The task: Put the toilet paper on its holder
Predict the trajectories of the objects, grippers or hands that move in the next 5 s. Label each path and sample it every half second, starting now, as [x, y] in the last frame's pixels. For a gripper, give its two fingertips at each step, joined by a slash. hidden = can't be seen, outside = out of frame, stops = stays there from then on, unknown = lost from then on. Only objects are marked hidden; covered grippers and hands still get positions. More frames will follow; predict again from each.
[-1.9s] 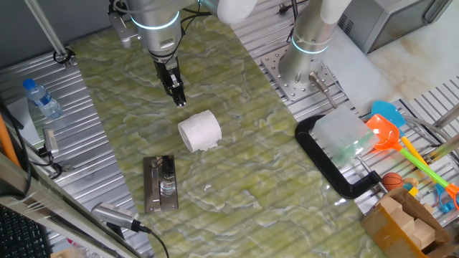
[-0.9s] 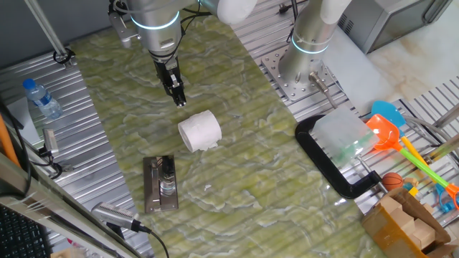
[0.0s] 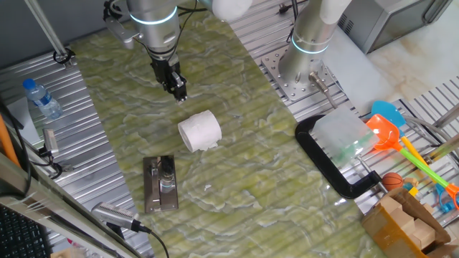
gripper: [179, 101]/[167, 89] [180, 101]/[167, 90] [180, 101]/[167, 90] [180, 101]/[167, 90] [180, 101]/[167, 90] [180, 101]/[167, 90] [180, 102]/[167, 91] [180, 102]/[167, 91] [178, 101]/[170, 93] [175, 99]/[172, 96] [174, 98]/[174, 98]

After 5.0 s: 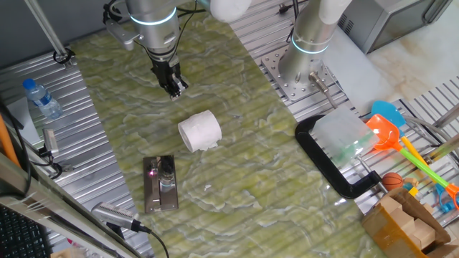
gripper: [174, 98]/[174, 98] [174, 98]/[174, 98] [174, 98]/[174, 98] [174, 98]/[174, 98] [174, 99]/[174, 99] [176, 101]/[173, 99] [175, 101]/[174, 99] [176, 102]/[173, 98] [178, 106]/[172, 97] [178, 107]/[172, 98] [176, 110]/[170, 101]

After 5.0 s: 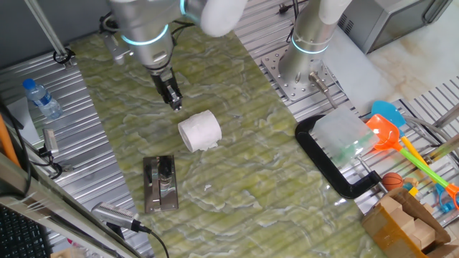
gripper: [176, 110]/[170, 101] [176, 112]/[172, 107] [175, 122]/[168, 109] [177, 122]/[169, 108] [177, 122]/[169, 108] [176, 121]/[170, 110] [176, 118]/[173, 112] [174, 119]/[172, 114] [175, 118]/[172, 114] [177, 120]/[170, 111] [178, 122]/[168, 107]

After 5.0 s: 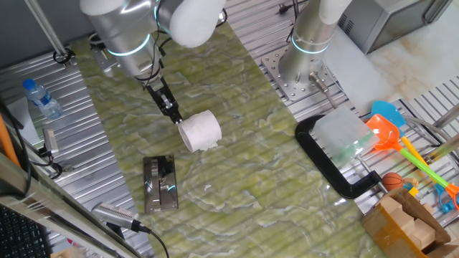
gripper: [178, 122]/[168, 107] [178, 124]/[165, 105] [178, 124]/[166, 105] [179, 124]/[166, 104] [179, 124]/[166, 104] [180, 130]/[167, 109] [182, 155]/[170, 134] [183, 150]/[171, 129] [185, 147]/[172, 125] [188, 143]/[175, 122] [188, 141]/[175, 120]

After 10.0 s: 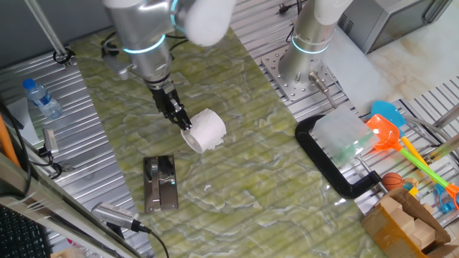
gripper: [187, 133]/[169, 117] [187, 132]/[169, 117] [188, 133]/[170, 119] [188, 131]/[170, 119] [188, 132]/[171, 118] [188, 132]/[171, 118] [192, 129]/[175, 115] [205, 126]/[186, 113] [212, 127]/[193, 113] [213, 128]/[194, 112] [210, 133]/[192, 117]

